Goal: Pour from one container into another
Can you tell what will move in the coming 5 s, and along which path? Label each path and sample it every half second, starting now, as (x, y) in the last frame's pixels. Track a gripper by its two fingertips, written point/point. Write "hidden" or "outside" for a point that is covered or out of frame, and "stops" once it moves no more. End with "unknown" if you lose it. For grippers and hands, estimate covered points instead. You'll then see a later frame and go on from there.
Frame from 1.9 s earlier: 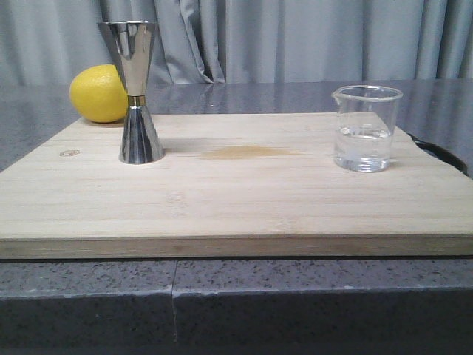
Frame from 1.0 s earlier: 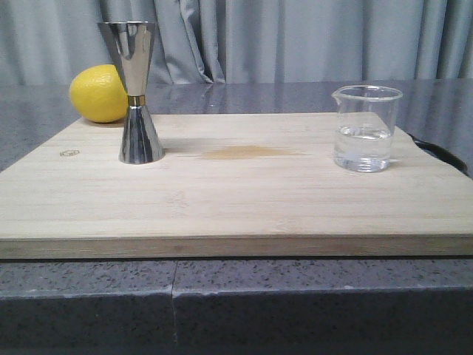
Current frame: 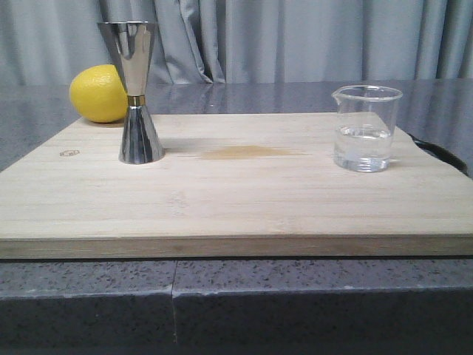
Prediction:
steel double-cone jigger: (135, 92) (135, 92) (135, 92) (135, 92) (135, 92) (135, 92) (135, 92) (135, 92) (136, 90) (138, 89) (137, 71)
robot's left gripper: outside outside outside outside outside (67, 50)/(125, 44) (136, 93)/(191, 94) (148, 96)/(194, 97) (157, 96)/(181, 96) (160, 89)/(176, 89) (159, 71)/(172, 70)

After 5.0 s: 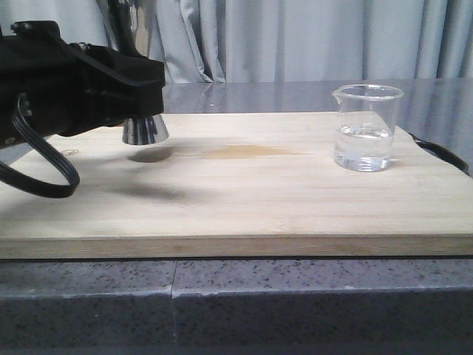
steel double-cone jigger: (137, 71) (162, 58) (173, 49) (174, 50) (174, 52) (174, 53) (178, 57) (186, 63) (193, 67) (196, 70) (198, 72)
small clear glass beaker: (366, 128) (366, 128) (366, 128) (366, 128) (366, 128) (364, 128) (343, 96) (313, 47) (290, 1) hidden hidden
robot's left gripper: (159, 71)/(172, 70) (186, 52)/(199, 50) (198, 40)/(211, 37) (198, 42)/(211, 40) (198, 44)/(211, 41) (198, 47)/(211, 45) (198, 48)/(211, 45) (214, 62)/(227, 59) (223, 66)/(236, 64) (225, 68)/(238, 66) (226, 70)/(239, 68)
robot's right gripper: outside outside (411, 136)/(466, 122) (363, 137)/(415, 125) (334, 130)/(384, 119) (330, 132)/(368, 122) (327, 112)/(360, 103) (284, 47)/(315, 37) outside outside outside

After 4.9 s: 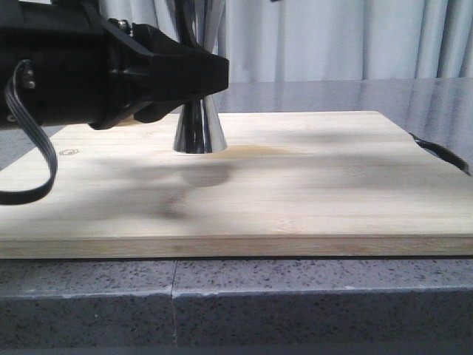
steel double-cone jigger: (197, 71) (199, 74) (200, 76) (200, 76) (200, 77) (200, 80) stops
robot's left gripper: (226, 68)/(239, 66) (228, 75)/(241, 73) (229, 75)/(243, 74) (229, 75)/(243, 74) (229, 75)/(243, 74) (228, 82)/(241, 82) stops

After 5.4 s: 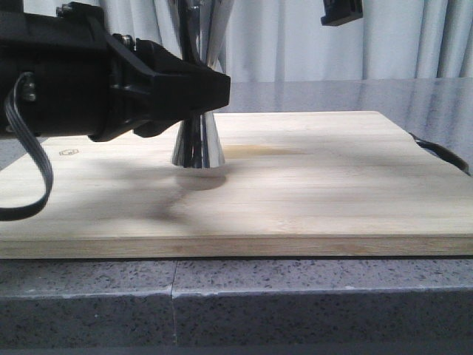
small clear glass beaker: hidden hidden hidden hidden hidden hidden (375, 35) (361, 58) (337, 95) (333, 101) (330, 106)
robot's right gripper: outside outside outside outside outside outside outside (345, 75)/(362, 68) (316, 101)/(332, 93) (313, 116)/(328, 105) (309, 121)/(323, 111)

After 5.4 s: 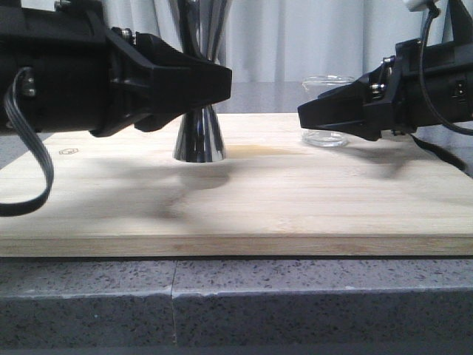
steel double-cone jigger: (200, 78) (200, 78) (200, 78) (200, 78) (184, 73) (145, 60) (121, 56) (124, 64) (130, 70) (132, 71) (135, 74)
robot's left gripper: (229, 78)/(242, 77) (229, 78)/(242, 77) (229, 78)/(242, 77) (229, 78)/(242, 77) (229, 78)/(242, 77) (187, 61)/(198, 59) (141, 55)/(151, 54) (149, 67)/(159, 66) (155, 75)/(164, 75) (155, 76)/(165, 76) (159, 80)/(169, 80)
robot's right gripper: (306, 121)/(320, 111) (306, 121)/(320, 111) (305, 129)/(322, 117) (301, 111)/(328, 101) (303, 55)/(334, 55) outside outside outside stops

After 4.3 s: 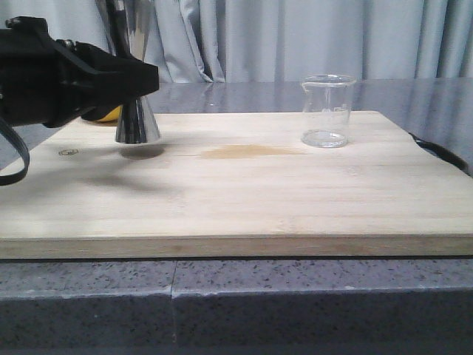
steel double-cone jigger: (130, 70) (135, 73) (136, 75) (145, 84) (151, 88) (153, 88) stops
robot's left gripper: (155, 75)/(164, 75) (158, 79)/(168, 79) (160, 81)/(170, 81) (172, 93)/(181, 93) (178, 94)/(187, 94) (179, 95)/(188, 96) (176, 105)/(193, 107) (168, 99)/(201, 103) (155, 74)/(189, 75) (117, 50)/(151, 52) outside

